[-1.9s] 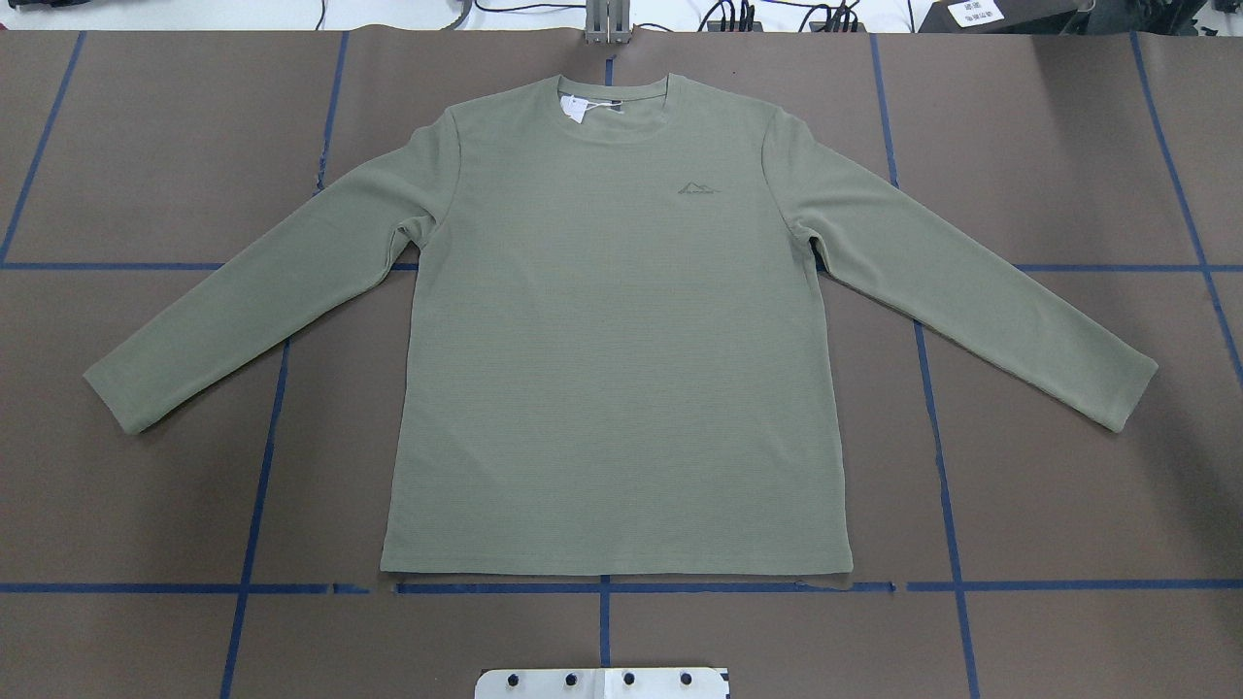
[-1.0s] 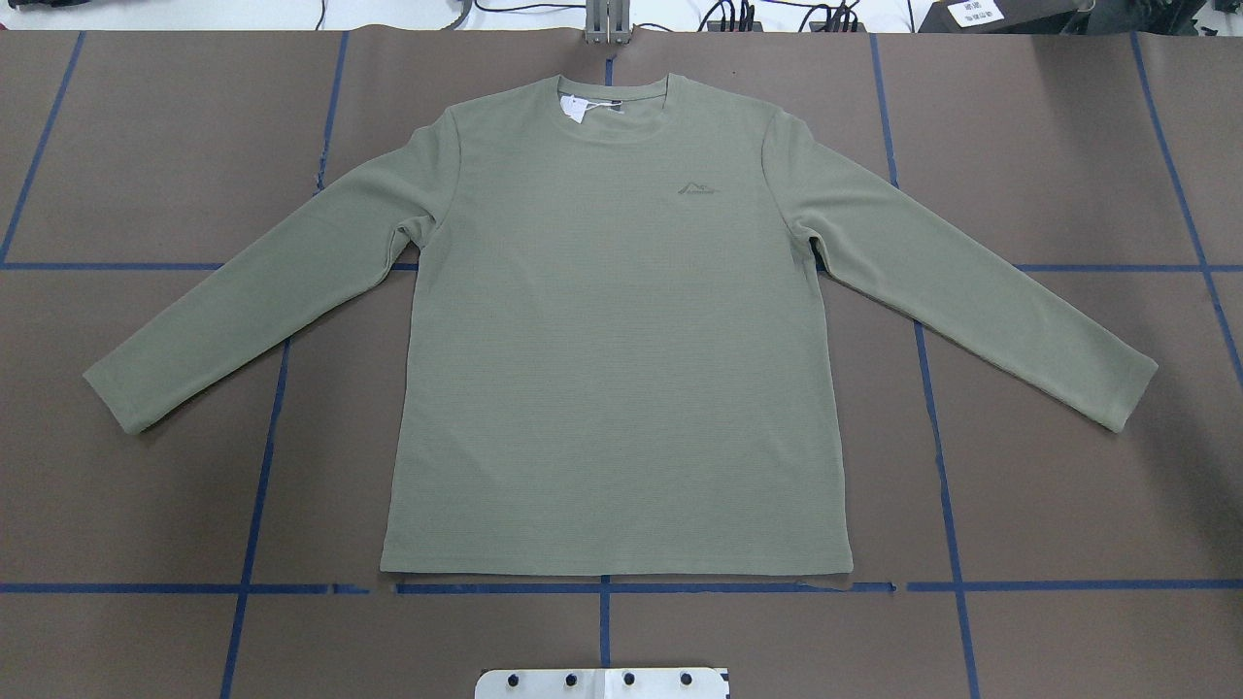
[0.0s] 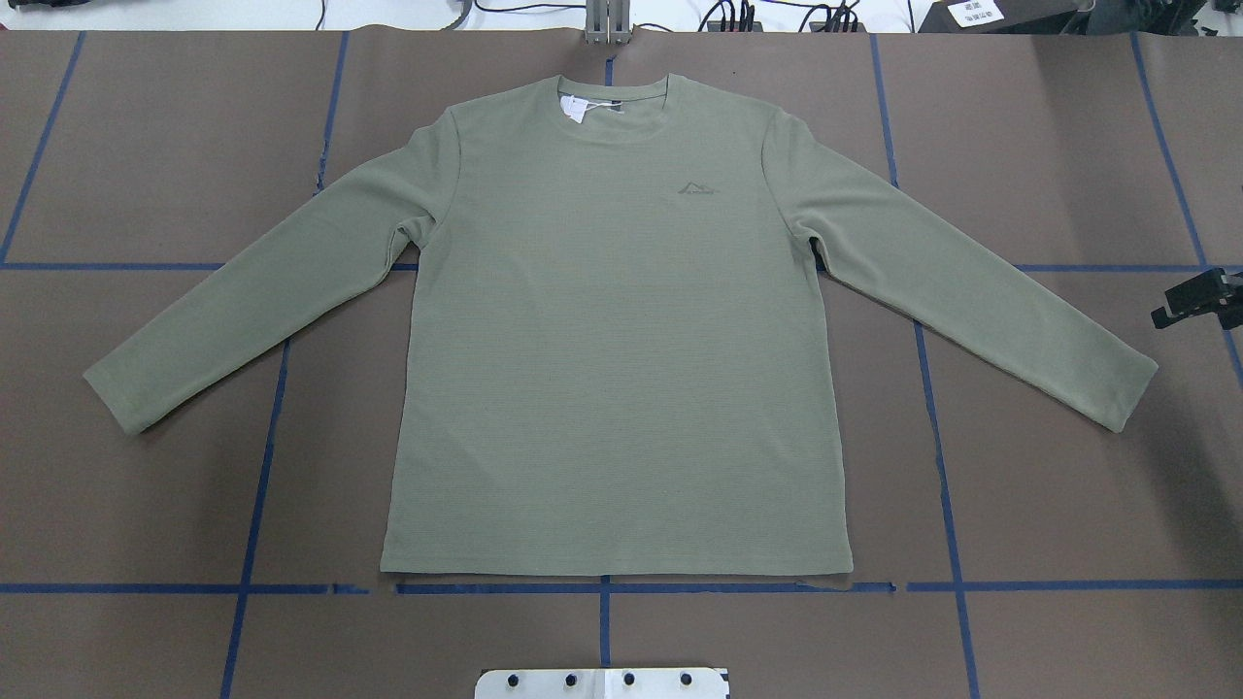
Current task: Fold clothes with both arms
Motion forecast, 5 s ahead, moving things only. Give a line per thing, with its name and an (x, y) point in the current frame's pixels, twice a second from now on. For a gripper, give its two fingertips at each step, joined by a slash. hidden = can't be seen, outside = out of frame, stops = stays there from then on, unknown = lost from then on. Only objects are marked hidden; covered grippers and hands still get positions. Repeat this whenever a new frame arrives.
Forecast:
olive green long-sleeve shirt: (618, 326) (618, 326) (618, 326) (618, 326) (618, 326) (618, 326) (618, 326) (616, 326) (598, 324) (575, 326) (569, 328)
robot's right gripper: (1157, 324)/(1219, 325) (1137, 354)/(1191, 359) (1133, 361)/(1188, 368) (1130, 362)/(1182, 369) (1120, 356)/(1170, 363) (1123, 358)/(1158, 363) (1137, 363)/(1139, 364) (1110, 341)/(1112, 341) (954, 258)/(957, 259) (691, 166)/(693, 168) (482, 174)/(484, 176)

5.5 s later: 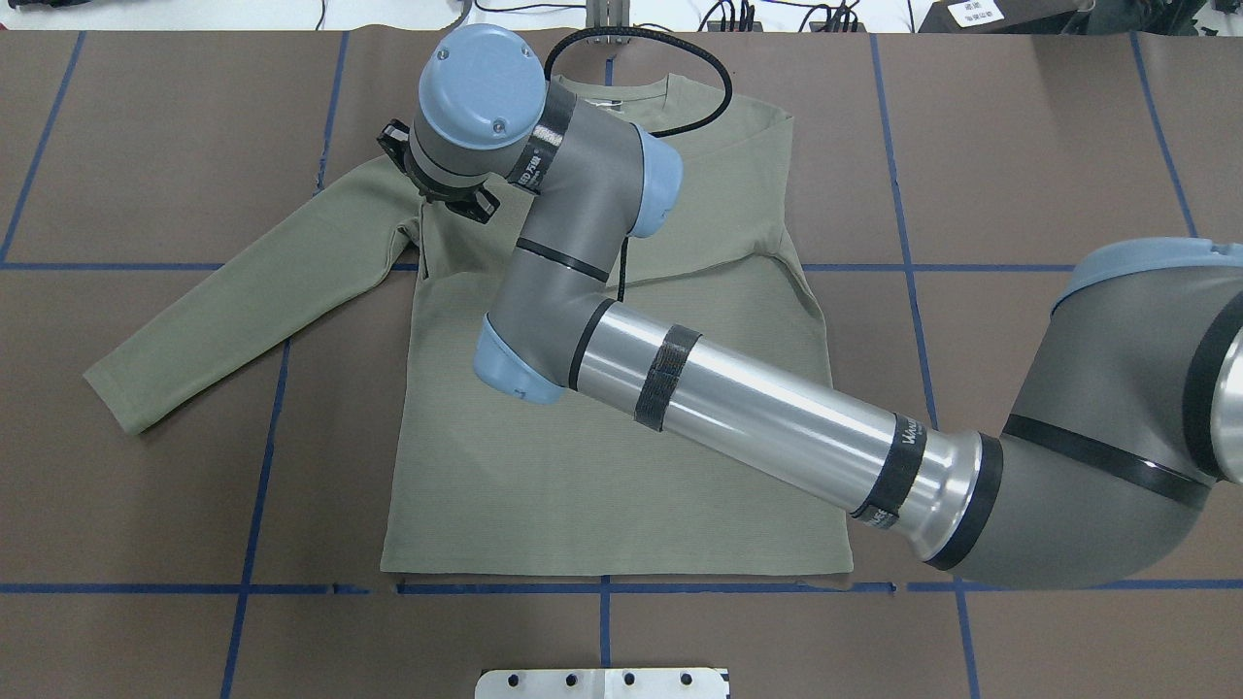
robot's left gripper: outside outside outside (25, 325)/(75, 329) (52, 357)/(99, 363) (66, 374)/(111, 380) (73, 370)/(118, 377) (75, 369)/(118, 375) (88, 372)/(112, 376) (110, 370)/(111, 370) (190, 308)/(191, 308)
robot's right gripper: (430, 191)/(432, 193) (407, 171)/(432, 190) (410, 130)/(475, 184) (588, 120)/(646, 175) (713, 112)/(770, 166) (726, 117)/(783, 170) (727, 117)/(784, 170) (726, 115)/(783, 169) (730, 117)/(787, 171) (732, 119)/(789, 174) (792, 134)/(849, 186)

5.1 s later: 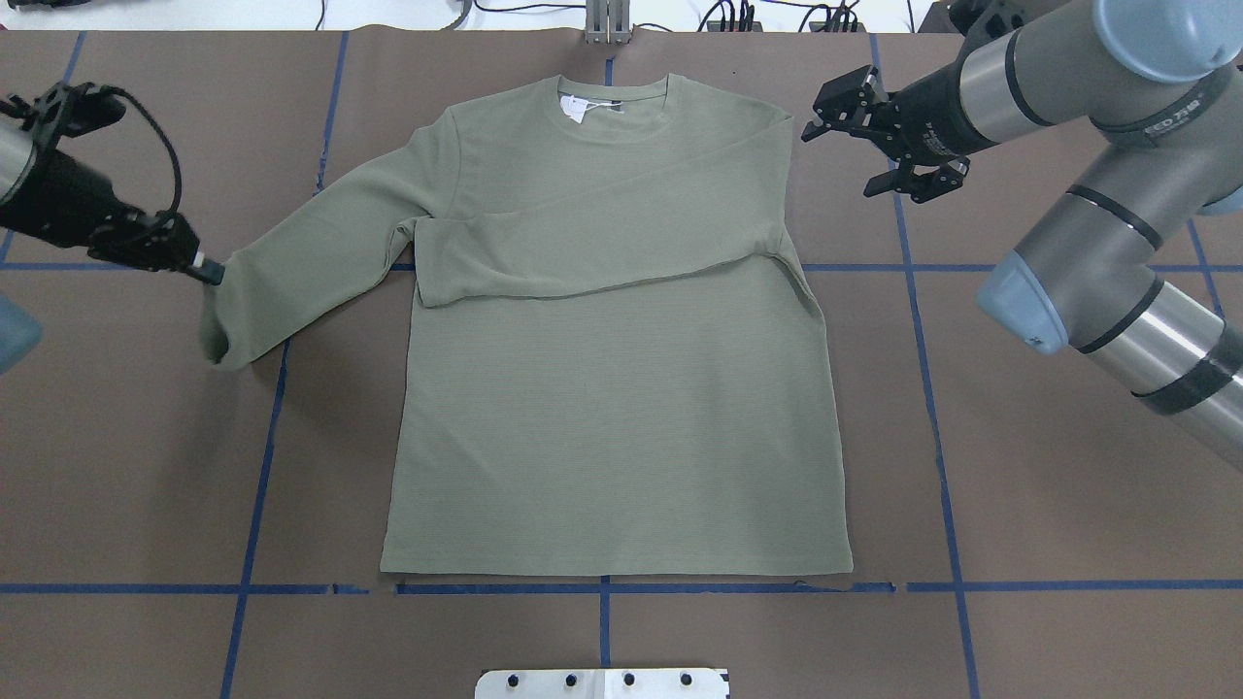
olive green long-sleeve shirt: (581, 330) (602, 330) (610, 333) stops
robot's left gripper: (222, 278)/(223, 278) (439, 127)/(440, 127) (665, 96)/(666, 95) (746, 159)/(747, 159) (773, 175)/(775, 173) (782, 182)/(825, 154) (728, 198)/(773, 170) (570, 218)/(613, 203) (457, 232)/(496, 227) (445, 237)/(487, 231) (445, 237)/(488, 231)
robot's right gripper: (811, 138)/(868, 188) (977, 154)/(1036, 189) (1064, 161)/(1123, 192) (1077, 163)/(1136, 194) (1080, 164)/(1139, 196) (1077, 163)/(1137, 194) (1021, 182)/(1082, 218) (890, 286)/(950, 327) (808, 439)/(870, 480) (804, 503)/(860, 542) (809, 516)/(862, 554)

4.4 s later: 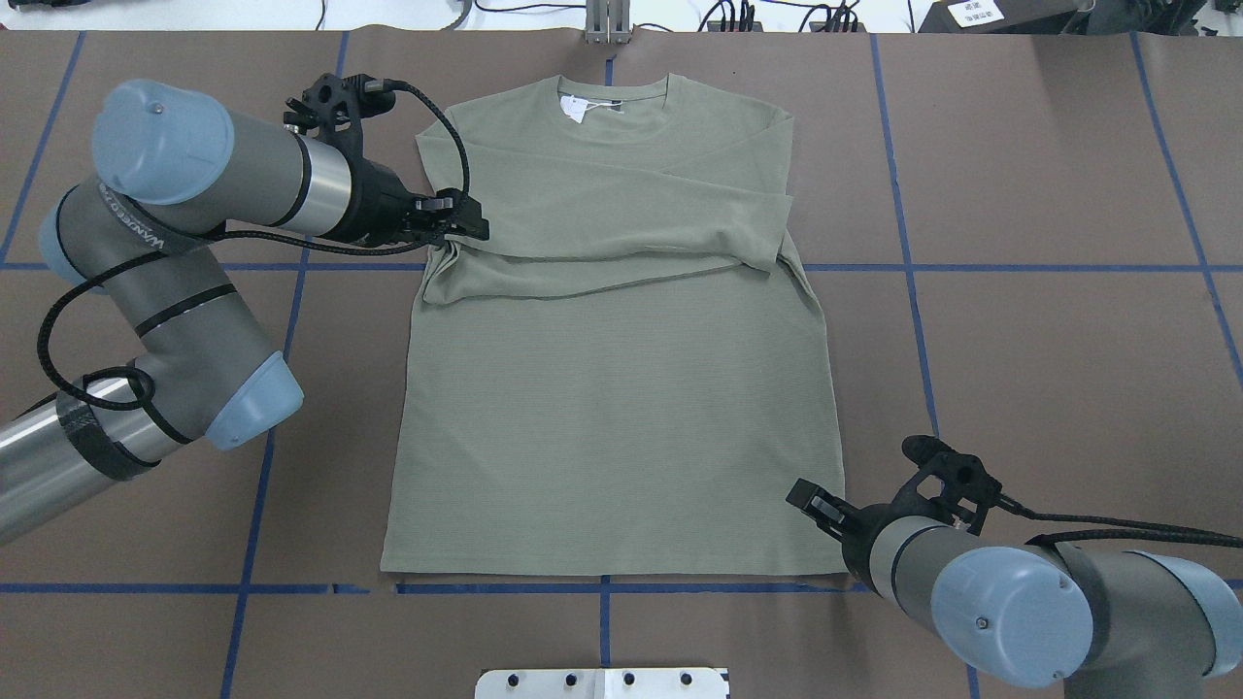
robot's left gripper: (446, 236)/(487, 231) (445, 237)/(488, 231) (444, 238)/(487, 232) (444, 239)/(486, 233) (444, 239)/(487, 233) (445, 241)/(487, 233) (462, 329)/(503, 313) (411, 490)/(455, 474) (383, 572)/(430, 558) (375, 579)/(420, 565) (388, 575)/(403, 570)
robot's right gripper: (802, 498)/(859, 538) (809, 513)/(862, 551) (809, 530)/(858, 564) (815, 535)/(862, 568) (819, 541)/(860, 570) (834, 560)/(840, 563) stops

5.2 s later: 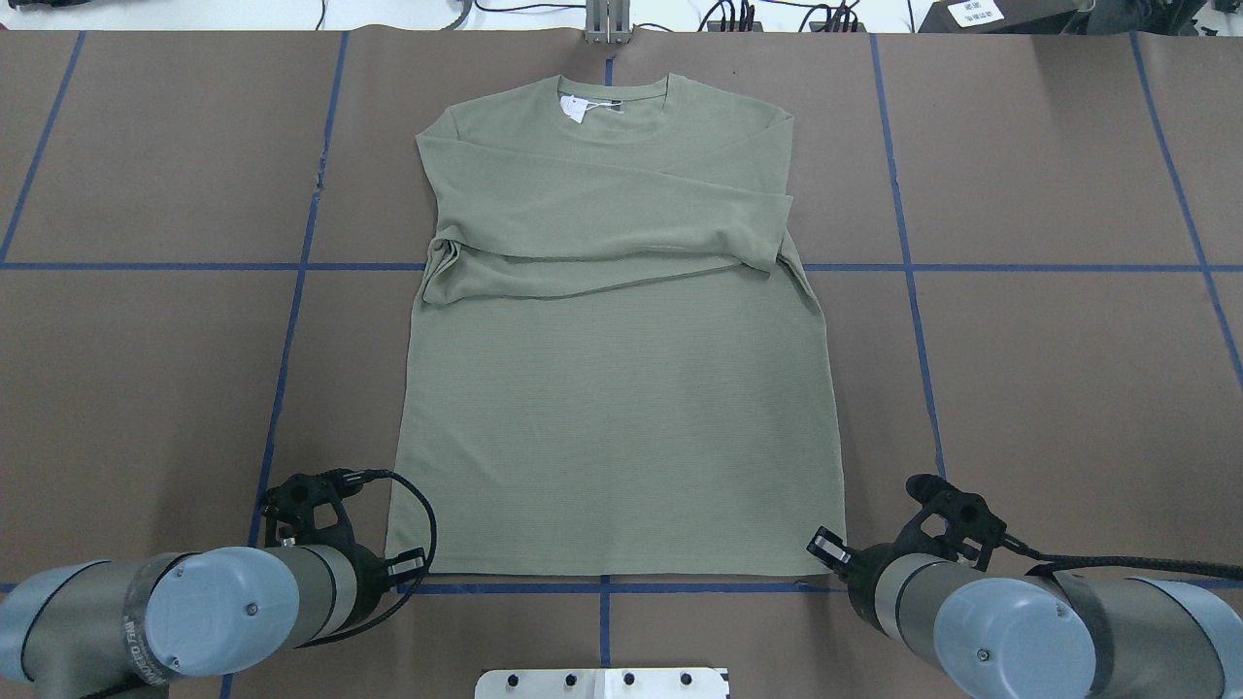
olive green long-sleeve shirt: (614, 334) (613, 344) (612, 395) (613, 390) (610, 323) (610, 282) (607, 266) stops
robot's left gripper: (397, 572)/(398, 571) (394, 580)/(395, 580) (380, 674)/(381, 673) (390, 618)/(391, 618) (411, 432)/(412, 431) (390, 257)/(391, 257) (390, 173)/(391, 172) (395, 164)/(396, 163) (398, 163)/(401, 162) (392, 160)/(413, 152) (391, 152)/(412, 144)
robot's right gripper: (834, 560)/(836, 562) (829, 568)/(831, 570) (857, 634)/(860, 636) (860, 567)/(862, 568) (837, 410)/(839, 412) (837, 231)/(839, 232) (809, 150)/(811, 151) (793, 145)/(795, 146) (790, 145)/(792, 147) (764, 123)/(805, 152) (771, 210)/(825, 257)

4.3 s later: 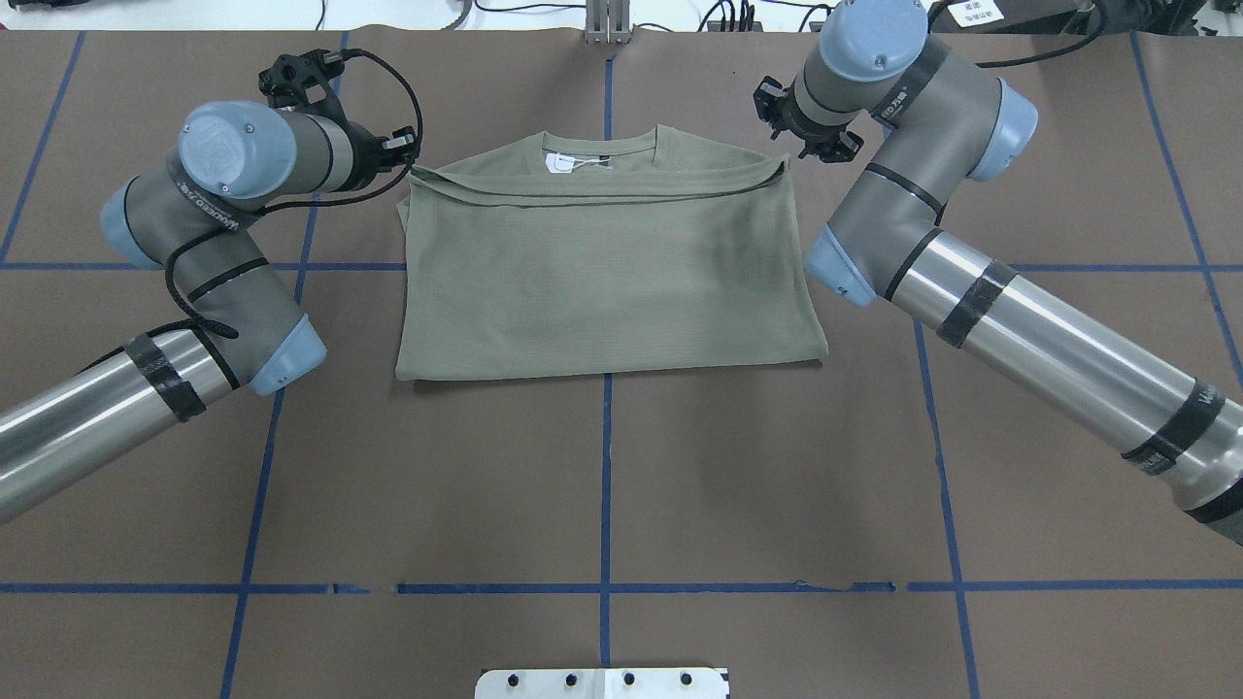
olive green long-sleeve shirt: (606, 260) (606, 260) (606, 260) (606, 260) (606, 260) (608, 262) (664, 343) (736, 449) (748, 468) stops
robot's left gripper: (394, 163)/(408, 158) (394, 153)/(415, 145) (389, 152)/(410, 144) (387, 153)/(409, 145) (385, 154)/(406, 146) (385, 153)/(406, 144) (401, 171)/(423, 162) (392, 197)/(421, 184) (411, 227)/(442, 208) (456, 348)/(493, 327) (464, 393)/(501, 374)
robot's right gripper: (778, 137)/(799, 151) (764, 150)/(819, 193) (772, 269)/(822, 319) (794, 308)/(839, 354) (802, 324)/(832, 354) (819, 346)/(821, 347) (870, 463)/(872, 464) (903, 660)/(905, 661) (893, 669)/outside (848, 436)/(908, 501) (845, 336)/(895, 402)

